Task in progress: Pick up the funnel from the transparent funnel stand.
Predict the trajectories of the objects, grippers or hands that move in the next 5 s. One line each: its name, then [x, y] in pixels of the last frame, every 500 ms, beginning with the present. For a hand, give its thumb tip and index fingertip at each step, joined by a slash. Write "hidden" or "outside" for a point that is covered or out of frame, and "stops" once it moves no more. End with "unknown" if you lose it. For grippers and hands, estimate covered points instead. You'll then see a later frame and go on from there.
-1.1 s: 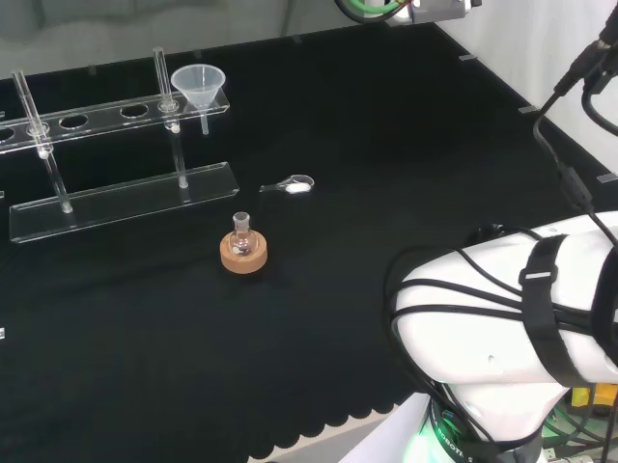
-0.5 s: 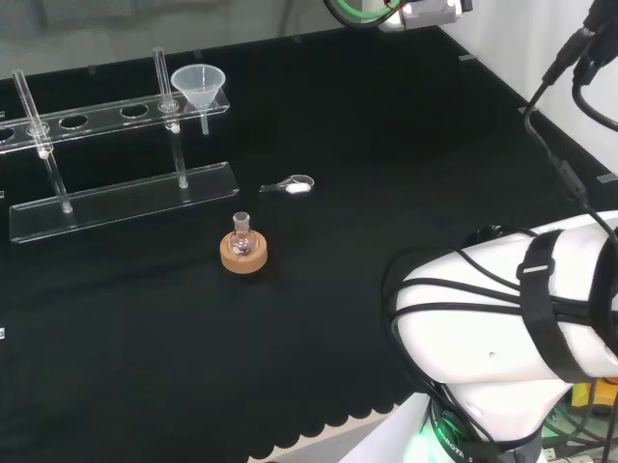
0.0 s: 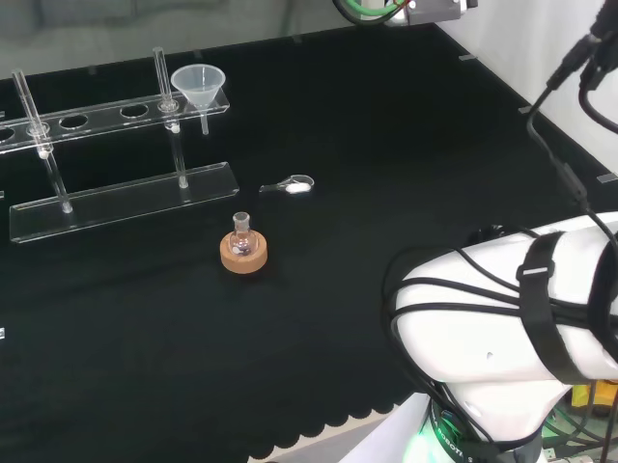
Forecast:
white robot hand: outside outside outside [182, 25]/[217, 13] [159, 55]/[197, 32] [165, 82]/[202, 50] [174, 96]/[209, 64] [177, 101]/[209, 69] [180, 106]/[208, 74] [187, 106]/[207, 78] [193, 108]/[210, 82]

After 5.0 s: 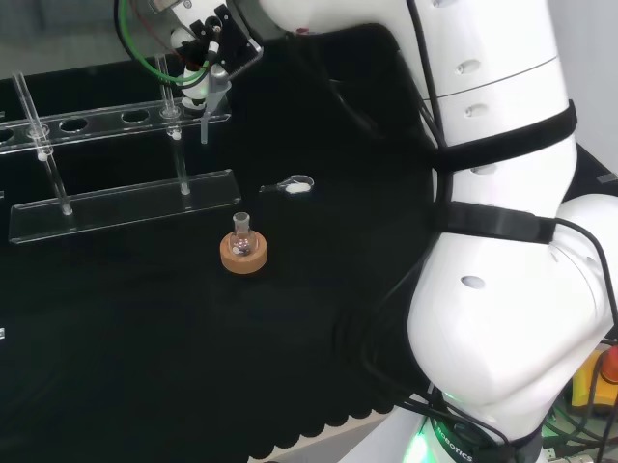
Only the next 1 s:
translucent plastic funnel: [205, 96] [206, 70] [192, 24]
white robot hand: [193, 108]/[210, 82] [195, 91]/[210, 60] [180, 44]/[198, 14]

